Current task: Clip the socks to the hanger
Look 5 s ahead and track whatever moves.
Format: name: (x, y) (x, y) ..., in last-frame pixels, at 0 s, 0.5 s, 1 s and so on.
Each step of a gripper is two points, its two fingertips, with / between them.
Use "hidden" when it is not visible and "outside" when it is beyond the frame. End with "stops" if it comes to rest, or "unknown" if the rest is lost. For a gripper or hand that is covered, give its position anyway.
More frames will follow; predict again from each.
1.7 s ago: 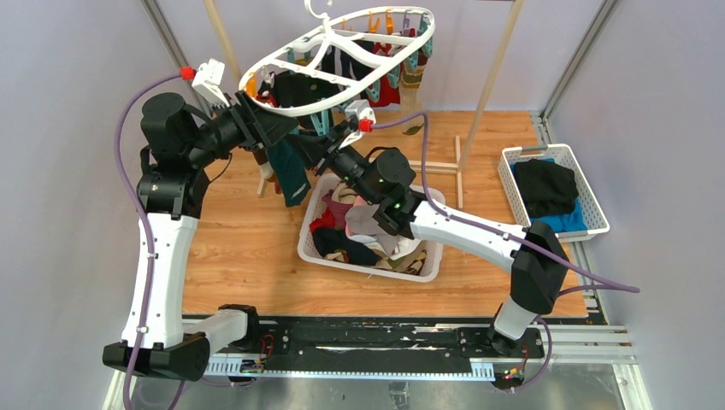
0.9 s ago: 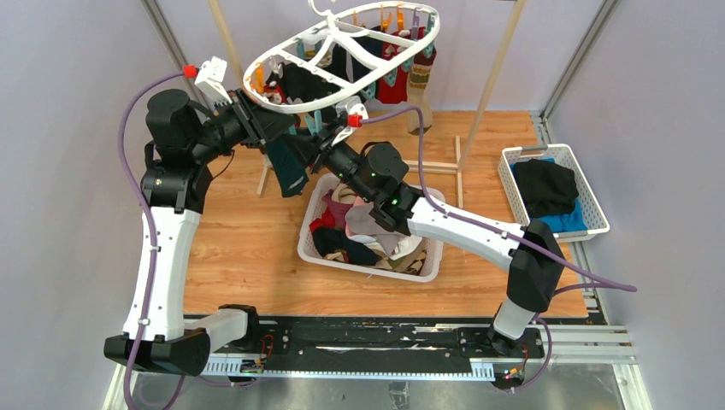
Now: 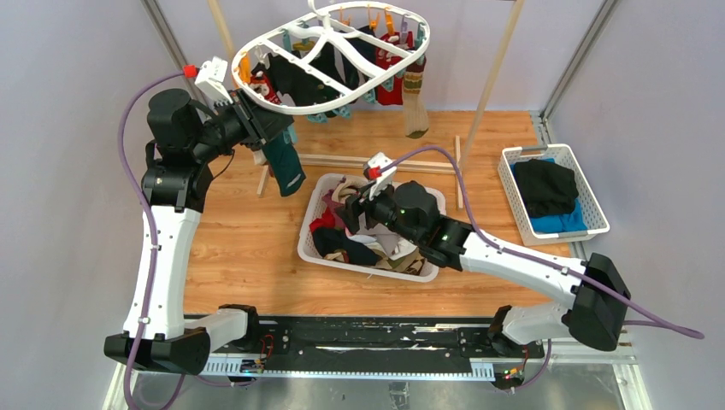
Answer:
grey sock with striped cuff: (372, 224) (372, 224) (372, 224) (364, 220) (345, 246) (343, 252) (343, 253) (342, 253) (340, 253) (340, 252) (344, 240)
robot's right gripper: (335, 208)/(358, 190) (376, 229)/(402, 213) (386, 233)/(400, 226) (369, 216)/(369, 216) (343, 258)/(356, 244) (375, 249)/(393, 249) (369, 253)/(382, 259) (369, 242)/(375, 245) (368, 238)/(377, 245) (372, 235)/(375, 238) (363, 208)/(363, 208)

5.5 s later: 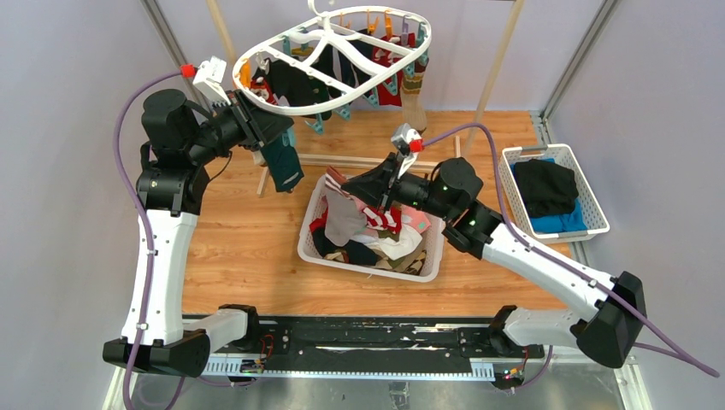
grey sock with striped cuff: (342, 208) (318, 199) (295, 190) (297, 187) (302, 190) (298, 186) (292, 186) (286, 189) (296, 194) stops
robot's right gripper: (342, 183)/(342, 183) (307, 167)/(308, 166) (300, 156)/(300, 155) (300, 151)/(301, 150) (302, 163)/(302, 162) (302, 157)/(302, 156) (303, 143)/(303, 142) (301, 152)/(301, 151) stops

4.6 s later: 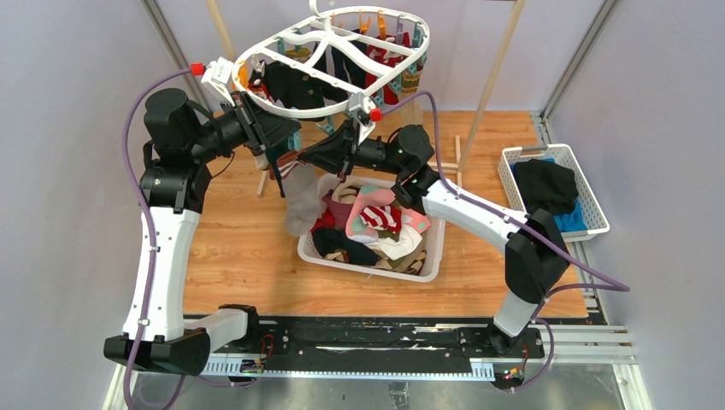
grey sock with striped cuff: (300, 195) (297, 191) (301, 195) (304, 186) (306, 179) (300, 183) (318, 177) (325, 178) (324, 179) stops
robot's left gripper: (297, 122)/(300, 123) (297, 123)/(300, 123) (297, 123)/(300, 123) (296, 123)/(300, 124) (295, 123)/(299, 124) (292, 126)/(304, 129) (290, 127)/(301, 131) (290, 130)/(301, 134) stops
robot's right gripper: (298, 154)/(299, 153) (298, 152)/(298, 151) (297, 150)/(298, 149) (303, 141)/(303, 140) (303, 138)/(303, 137) (303, 137)/(303, 136) (322, 149)/(330, 130) (347, 131)/(358, 114) (341, 129)/(346, 111) (342, 126)/(343, 121) (327, 132)/(329, 127)

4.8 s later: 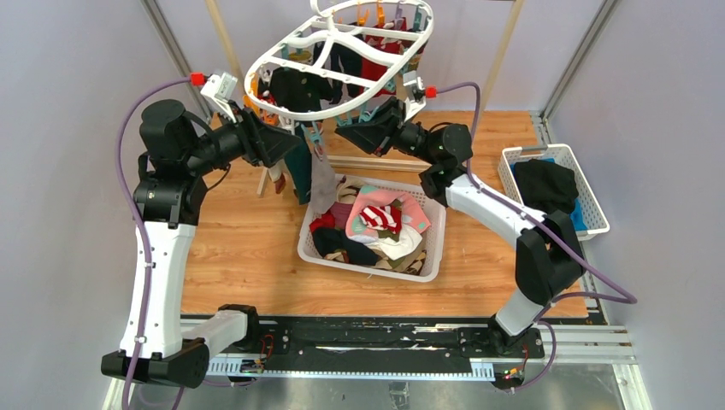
grey sock with striped cuff: (322, 177) (310, 180) (291, 171) (289, 172) (276, 167) (270, 165) (267, 163) (279, 166) (271, 167) (277, 166) (272, 168)
robot's left gripper: (288, 132)/(300, 137) (284, 134)/(300, 140) (277, 129)/(295, 132) (280, 120)/(296, 120) (286, 117)/(298, 116) (288, 116)/(296, 115) (286, 114)/(292, 113) (286, 118)/(292, 117) stops
robot's right gripper: (336, 128)/(337, 124) (315, 132)/(318, 128) (295, 129)/(299, 125) (290, 131)/(295, 127) (286, 131)/(290, 127) (283, 131)/(287, 127) (286, 162)/(308, 140) (357, 193)/(381, 180) (394, 202)/(414, 197) (384, 211)/(406, 207) (402, 202)/(424, 207)

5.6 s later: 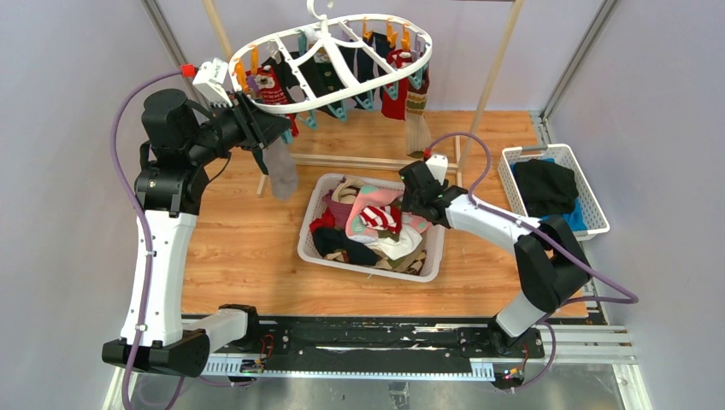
pink sock with green dots: (385, 213) (383, 211) (378, 200) (364, 198) (358, 204) (356, 211) (354, 219) (352, 226) (351, 231) (351, 223) (346, 220)
red and white striped sock: (382, 219) (382, 219) (377, 215) (364, 212) hidden hidden hidden hidden hidden hidden hidden
robot's right gripper: (410, 203)/(429, 206) (410, 215)/(414, 216) (409, 186)/(411, 186) (378, 175)/(380, 174) (345, 215)/(347, 214) (329, 227)/(345, 215) (359, 249)/(367, 227) (333, 240)/(322, 217) (336, 248)/(322, 230) (340, 252)/(327, 237) (333, 243)/(332, 242)

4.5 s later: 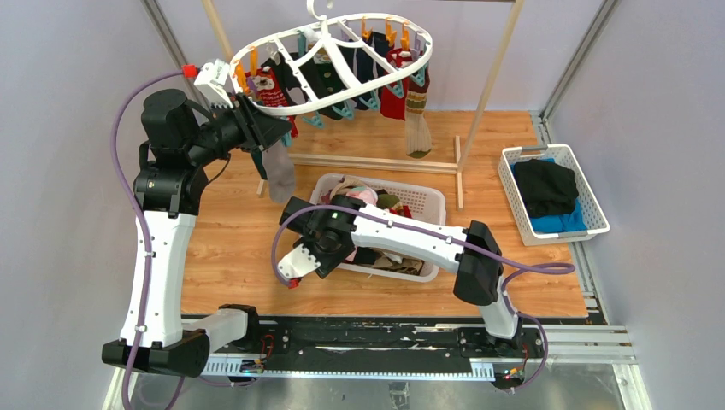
pink sock with green dots: (351, 222) (346, 220) (320, 208) (332, 183) (323, 218) (320, 209) (315, 204) (313, 198) (313, 203) stops
red and white striped sock: hidden hidden (355, 260) (346, 315) stops
robot's right gripper: (340, 252)/(327, 237) (331, 242)/(330, 241) (314, 179)/(314, 177) (324, 139)/(325, 137) (312, 174)/(313, 173) (302, 167)/(302, 166) (300, 160)/(300, 159) (303, 152)/(303, 151) (304, 157)/(304, 157) (304, 165)/(304, 165) (301, 167)/(301, 167)

